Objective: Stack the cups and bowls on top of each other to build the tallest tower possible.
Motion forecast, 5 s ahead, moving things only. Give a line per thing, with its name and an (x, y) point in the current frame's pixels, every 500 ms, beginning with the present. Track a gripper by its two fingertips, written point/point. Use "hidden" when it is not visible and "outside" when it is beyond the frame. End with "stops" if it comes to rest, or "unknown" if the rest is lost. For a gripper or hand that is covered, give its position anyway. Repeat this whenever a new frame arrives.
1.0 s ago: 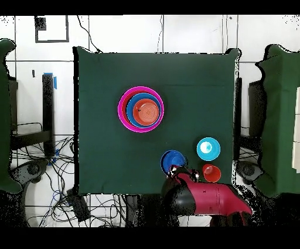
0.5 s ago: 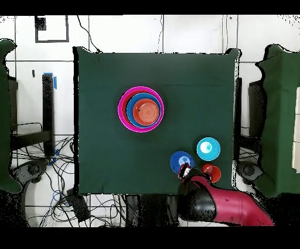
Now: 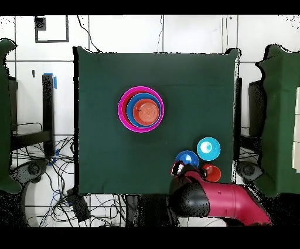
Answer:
gripper: (184, 161)/(194, 164) (174, 152)/(185, 155) (171, 149)/(181, 150) (164, 147)/(173, 147) (164, 147)/(173, 148) (163, 144)/(171, 144) (159, 141)/(167, 141) (158, 140)/(167, 141) (154, 137)/(163, 138) (158, 138)/(168, 140) (155, 129)/(165, 129)

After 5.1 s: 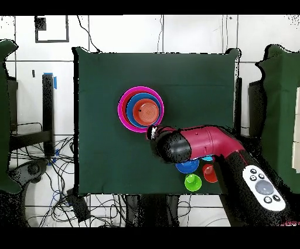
gripper: (155, 126)/(164, 127) (153, 125)/(163, 126) (158, 118)/(167, 119) (161, 113)/(170, 115) (156, 118)/(166, 119) (149, 127)/(159, 127) (147, 125)/(157, 125) (148, 130)/(158, 130) (150, 136)/(160, 136) (154, 135)/(164, 136) (154, 135)/(164, 136)

